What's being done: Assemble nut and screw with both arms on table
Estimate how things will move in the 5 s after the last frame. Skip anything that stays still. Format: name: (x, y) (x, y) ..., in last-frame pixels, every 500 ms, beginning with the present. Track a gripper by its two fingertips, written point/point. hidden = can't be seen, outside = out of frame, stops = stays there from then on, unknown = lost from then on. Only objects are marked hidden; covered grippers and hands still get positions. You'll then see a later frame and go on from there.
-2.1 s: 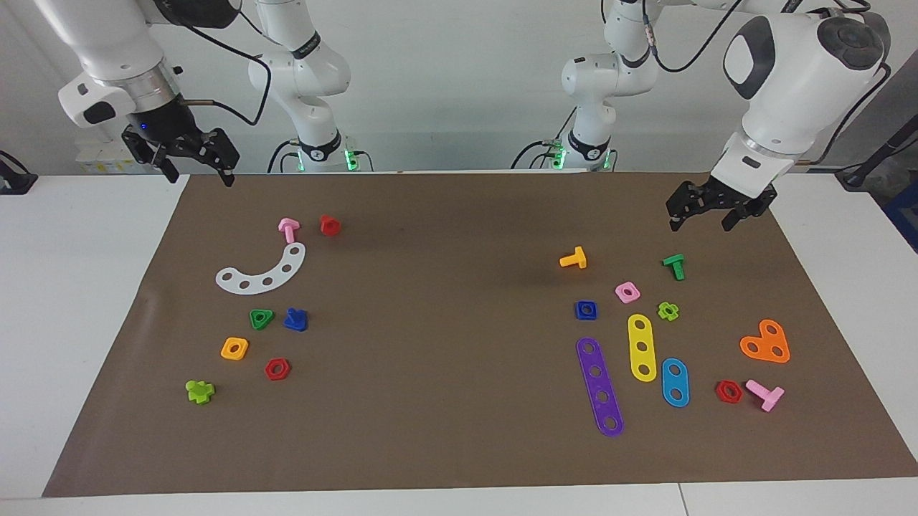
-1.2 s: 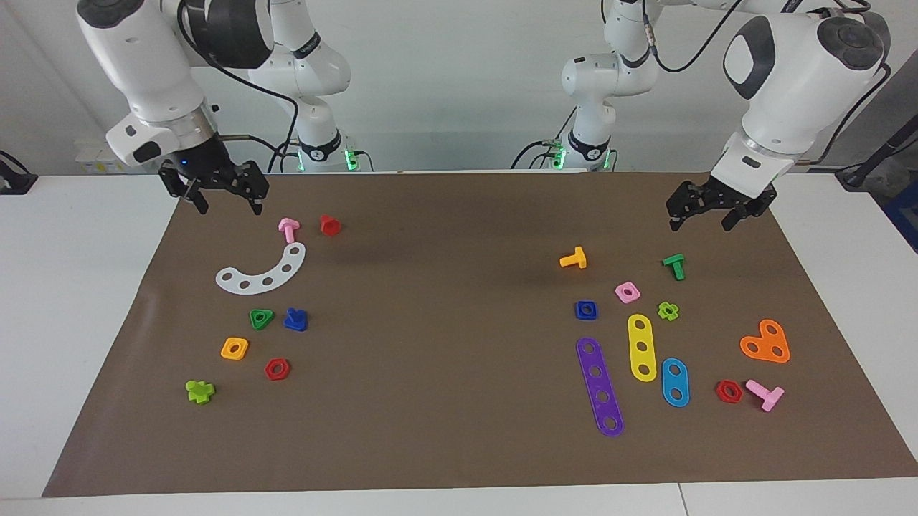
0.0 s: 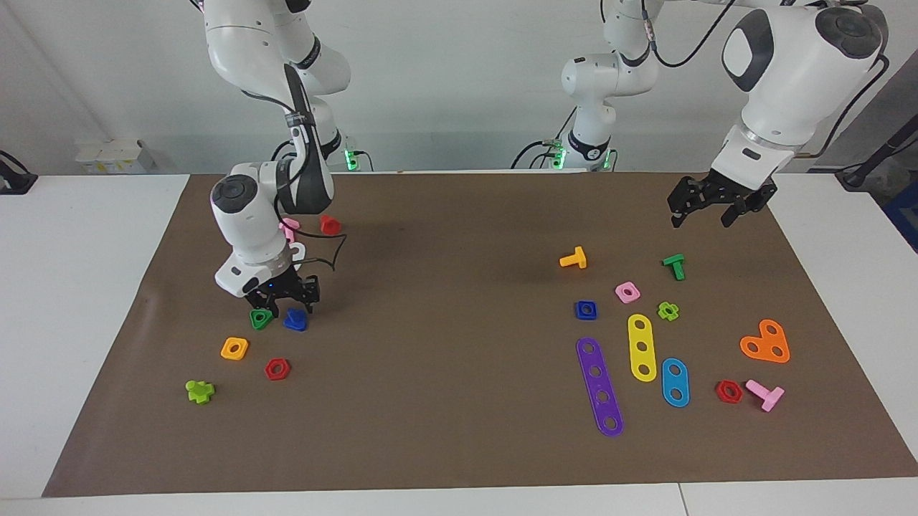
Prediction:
blue screw with triangular head: (296, 320) (296, 320) (296, 320) (296, 320) (307, 318) (371, 311) (445, 317) (470, 327) stops
blue square nut: (585, 310) (585, 310) (585, 310) (585, 310) (585, 310) (585, 310) (585, 310) (585, 310) (581, 310) (553, 311) (490, 309)
robot's left gripper: (678, 223)/(725, 222) (644, 265)/(684, 266) (610, 299)/(644, 299) (580, 315)/(610, 318) (577, 312)/(606, 316) (572, 309)/(600, 314) (569, 306)/(596, 311) (575, 306)/(594, 309) (578, 307)/(597, 310) (538, 306)/(559, 308) (478, 305)/(499, 309)
robot's right gripper: (277, 315)/(309, 311) (281, 324)/(308, 320) (283, 323)/(307, 320) (287, 322)/(303, 320) (290, 322)/(298, 322) (365, 311)/(374, 311) (451, 318)/(459, 318) (465, 327)/(478, 328) (424, 319)/(466, 324) (290, 281)/(338, 290) (202, 225)/(251, 232)

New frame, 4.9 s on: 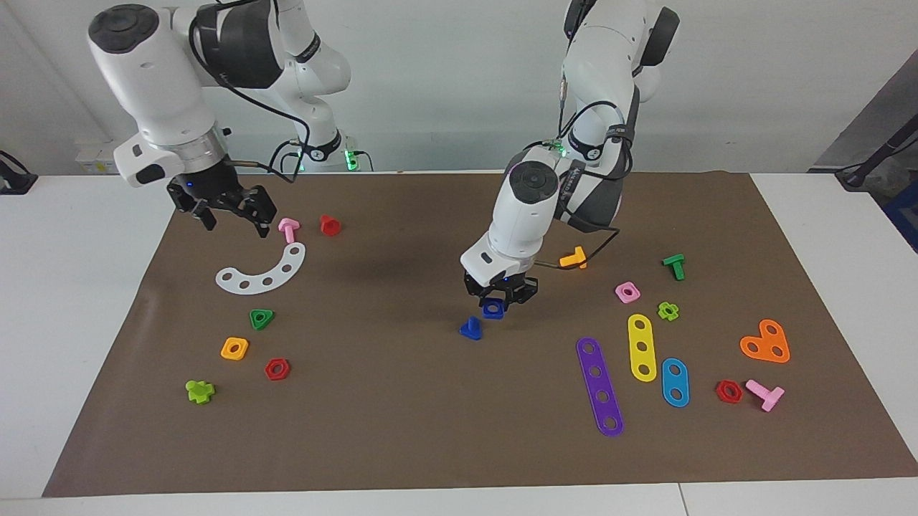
blue square nut: (493, 308) (478, 312) (473, 315) (469, 318) stops
robot's left gripper: (484, 304)/(504, 307) (467, 308)/(487, 311) (463, 311)/(483, 315) (459, 314)/(479, 317) (460, 315)/(480, 318) (460, 317)/(480, 320) (461, 318)/(480, 321) (452, 315)/(489, 321) (472, 322)/(513, 325) (577, 335)/(619, 335) (658, 303)/(700, 302)
robot's right gripper: (215, 227)/(264, 234) (167, 206)/(217, 213) (159, 175)/(211, 181) (177, 176)/(228, 183) (179, 181)/(230, 189) stops

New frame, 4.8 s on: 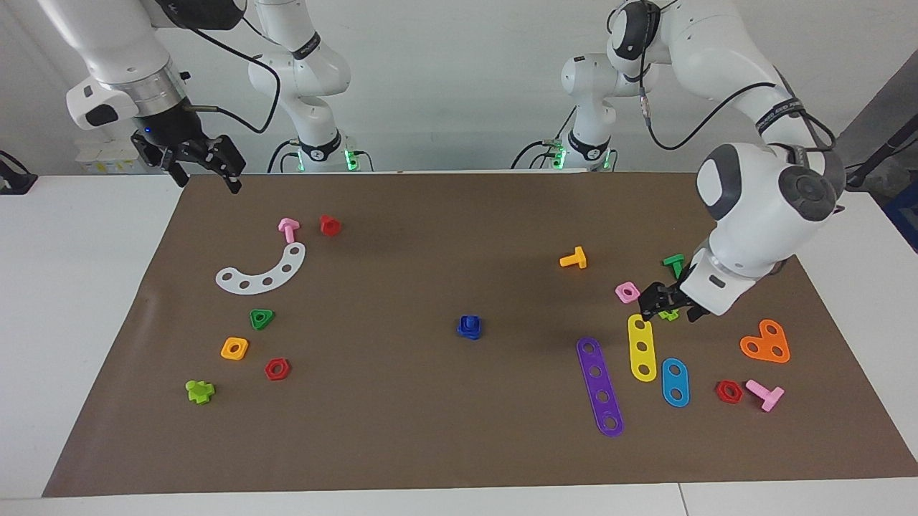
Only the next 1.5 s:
robot's left gripper: (646, 317)/(689, 317) (662, 271)/(704, 269) (670, 218)/(717, 217) (670, 208)/(719, 206)

